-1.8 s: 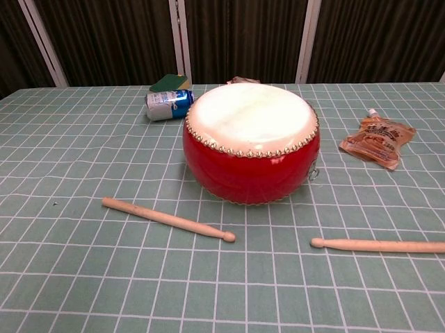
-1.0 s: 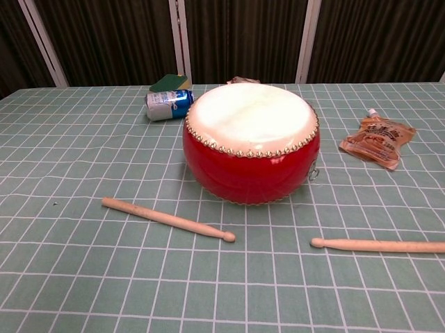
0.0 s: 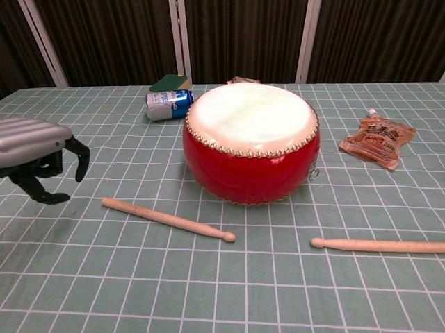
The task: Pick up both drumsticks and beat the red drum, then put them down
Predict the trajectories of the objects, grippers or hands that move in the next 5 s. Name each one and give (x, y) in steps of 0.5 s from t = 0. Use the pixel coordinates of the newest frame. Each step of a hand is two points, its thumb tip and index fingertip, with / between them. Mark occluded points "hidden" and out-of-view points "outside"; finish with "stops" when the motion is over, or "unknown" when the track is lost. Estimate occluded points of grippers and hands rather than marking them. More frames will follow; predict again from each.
wooden drumstick: (168, 219) (168, 219) (171, 220) (167, 207) (101, 133) (42, 100) (19, 104) (19, 113) stops
wooden drumstick: (387, 246) (387, 246) (387, 246) (387, 246) (387, 246) (387, 246) (387, 246) (387, 246) (388, 246) (389, 245) (383, 234)
left robot hand: (69, 198)/(79, 180) (116, 208)/(125, 195) (127, 210)/(134, 199) (128, 200)/(133, 189) (51, 135)/(56, 122) outside outside outside outside outside outside
right robot hand: outside outside outside outside outside outside (444, 243)/(442, 219) (444, 249)/(442, 227) (444, 253)/(443, 236) (444, 253)/(443, 238) (444, 240)/(442, 226)

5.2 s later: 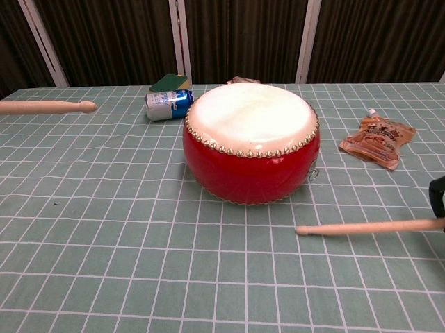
wooden drumstick: (18, 108) (24, 92) (54, 62) (95, 39) (125, 32) (125, 26) (118, 35) (133, 30) (181, 23) (222, 30) (185, 96)
wooden drumstick: (379, 227) (398, 135) (405, 66) (367, 71) (336, 69) (348, 22) (343, 97) (390, 38) (422, 16) (433, 25) (437, 34)
left robot hand: outside outside (10, 62)/(12, 46) (53, 46)/(55, 31) (84, 39)/(87, 25) (85, 32)/(87, 17) (79, 41)/(81, 27) (92, 37)/(94, 21) (145, 33)/(144, 17) (187, 42)/(186, 26) (156, 115)/(159, 100)
right robot hand: (444, 232)/(440, 218) outside outside outside (390, 81)/(393, 68) (387, 39)/(391, 25) (385, 117)/(384, 105) outside outside outside outside

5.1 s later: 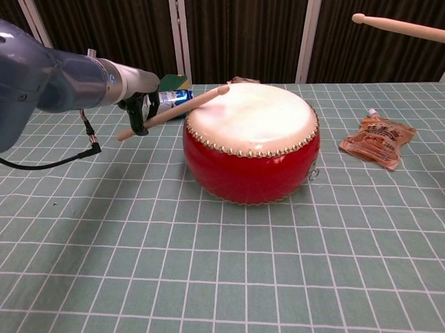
wooden drumstick: (174, 112) (158, 19) hidden hidden hidden (98, 7) (153, 23) (191, 45) (202, 77) (166, 93) (129, 59)
wooden drumstick: (438, 35) (420, 32) (357, 28) (303, 41) (307, 91) (351, 64) (408, 22) (424, 27) (429, 34) (435, 35) (439, 64)
left robot hand: (146, 133)/(150, 118) (132, 28)/(133, 20) outside outside outside (73, 16)/(74, 5) (120, 33)/(121, 17) (158, 53)/(160, 37) (171, 82)/(175, 68) (137, 104)/(139, 90) (96, 70)/(97, 52)
right robot hand: outside outside (400, 42)/(404, 25) (360, 54)/(363, 38) (358, 93)/(359, 79) (371, 96)/(371, 81) outside outside outside outside outside

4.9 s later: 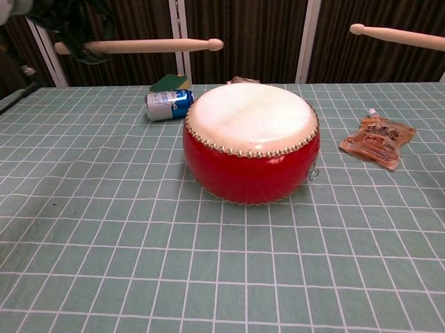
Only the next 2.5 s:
wooden drumstick: (138, 46) (92, 107) (107, 163) (127, 187) (145, 207) (148, 215)
wooden drumstick: (438, 43) (442, 149) (442, 217) (440, 223) (441, 244) (442, 272)
left robot hand: (106, 58)/(108, 40) (55, 118)/(55, 103) (70, 170)/(70, 156) (88, 191)/(88, 179) (96, 213)/(116, 174) (83, 200)/(113, 139)

